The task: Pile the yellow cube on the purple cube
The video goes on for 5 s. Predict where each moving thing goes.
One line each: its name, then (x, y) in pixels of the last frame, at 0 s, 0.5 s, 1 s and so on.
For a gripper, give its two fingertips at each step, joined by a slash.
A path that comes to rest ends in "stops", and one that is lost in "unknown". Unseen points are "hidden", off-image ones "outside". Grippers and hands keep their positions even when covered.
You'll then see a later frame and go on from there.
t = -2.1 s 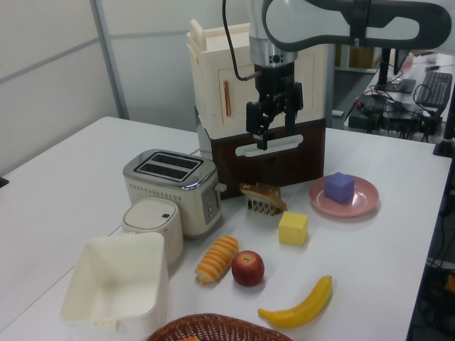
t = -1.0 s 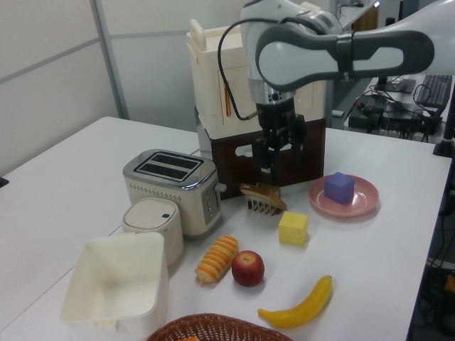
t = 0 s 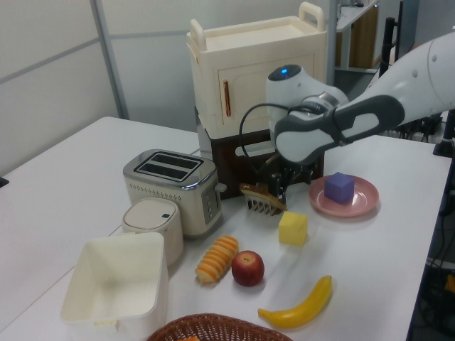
yellow cube: (293, 229) (293, 229) (293, 229) (293, 229) (293, 229) (293, 229) (293, 229) (293, 230) (290, 229) (285, 219) (299, 183)
gripper: (306, 183)/(283, 202) (304, 188)/(285, 209) (309, 199)/(297, 222) (306, 198)/(297, 222) (299, 202)/(288, 225) (296, 204)/(286, 227) (299, 208)/(288, 231) (299, 222)/(290, 243) (295, 226)/(288, 240) (291, 215)/(282, 228) (304, 182)/(293, 192)

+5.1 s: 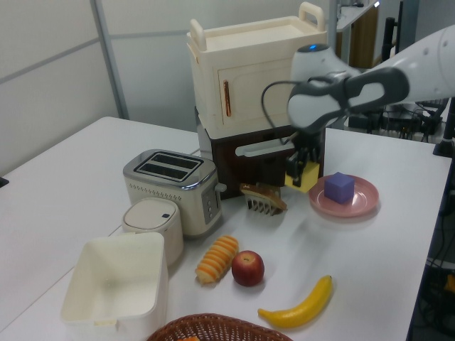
yellow cube: (301, 175) (323, 157) (337, 152) (341, 154) (339, 159) (342, 162) (341, 163) (340, 168) (340, 172) stops
gripper: (310, 175)/(299, 184) (332, 156)/(319, 164) (347, 153)/(333, 160) (349, 155)/(334, 162) (347, 161)/(333, 169) (351, 163)/(336, 171) (350, 164)/(336, 172) (351, 163)/(334, 173) (353, 161)/(332, 172) (349, 151)/(326, 162) (326, 109)/(302, 120)

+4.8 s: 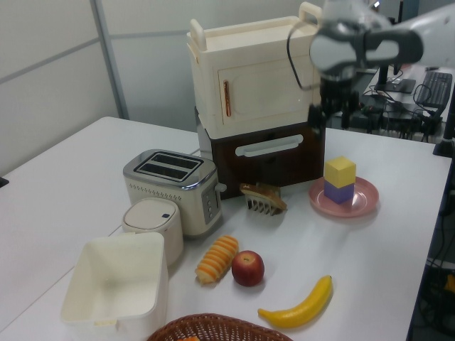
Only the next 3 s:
gripper: (343, 126)/(318, 136) (291, 119)/(265, 132) (267, 144)/(240, 161) (277, 137)/(248, 153) (280, 134)/(252, 150) stops

